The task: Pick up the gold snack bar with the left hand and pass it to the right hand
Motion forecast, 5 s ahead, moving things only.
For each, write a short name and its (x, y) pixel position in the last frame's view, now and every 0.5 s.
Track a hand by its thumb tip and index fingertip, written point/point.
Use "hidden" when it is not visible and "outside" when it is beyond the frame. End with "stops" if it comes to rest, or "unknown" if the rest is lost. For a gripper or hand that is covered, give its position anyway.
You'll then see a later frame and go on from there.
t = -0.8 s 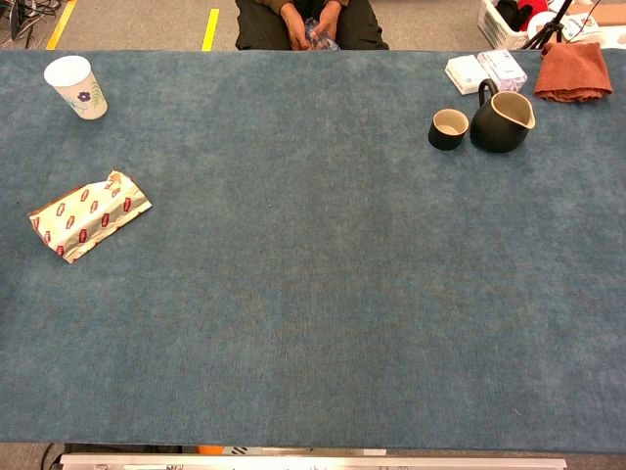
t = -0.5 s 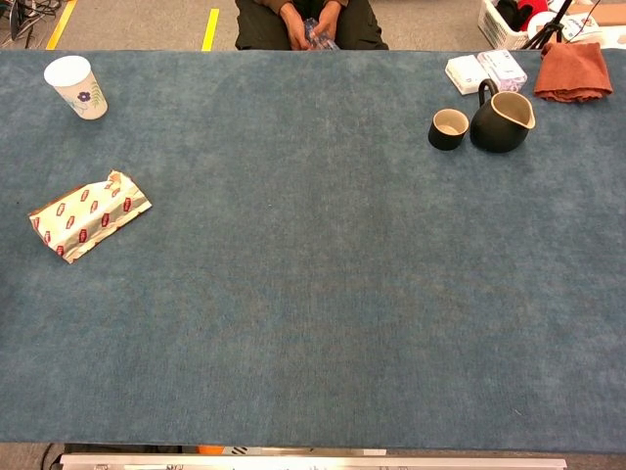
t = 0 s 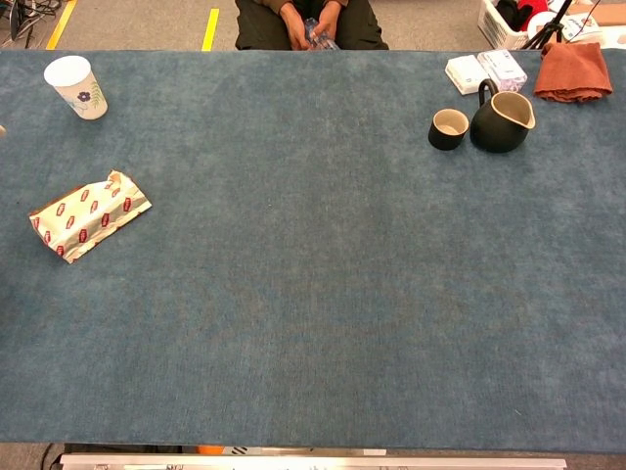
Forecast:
gold snack bar: (91, 215) (91, 215) (91, 215) (91, 216) (90, 232) (89, 234) (89, 234) (89, 234) (92, 230) (106, 214) (142, 195)
left robot hand: (0, 211)/(5, 131) (57, 224)/(66, 147) (106, 232)/(119, 159) (129, 226)/(144, 158) (134, 259)/(164, 186) (91, 255)/(128, 176) (53, 260)/(80, 183) (51, 264)/(69, 192) (65, 261)/(77, 201) (82, 244)/(87, 193) (117, 228)/(119, 175)

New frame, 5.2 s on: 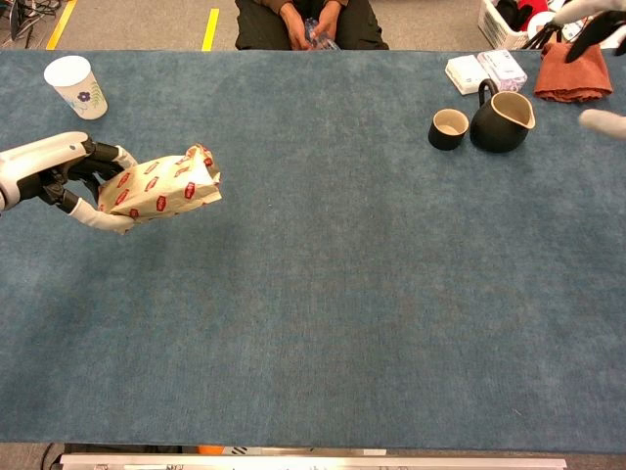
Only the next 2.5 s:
gold snack bar: (160, 187) (208, 181) (238, 184) (244, 190) (246, 183) (269, 164)
left robot hand: (134, 222)/(137, 166) (176, 216)/(184, 158) (200, 220)/(212, 162) (205, 229)/(218, 168) (196, 227)/(217, 167) (159, 216)/(191, 148)
right robot hand: (580, 117)/(554, 21) (411, 190)/(342, 78) (325, 203)/(232, 97) (294, 210)/(206, 127) (285, 184)/(240, 156) (307, 156)/(269, 128)

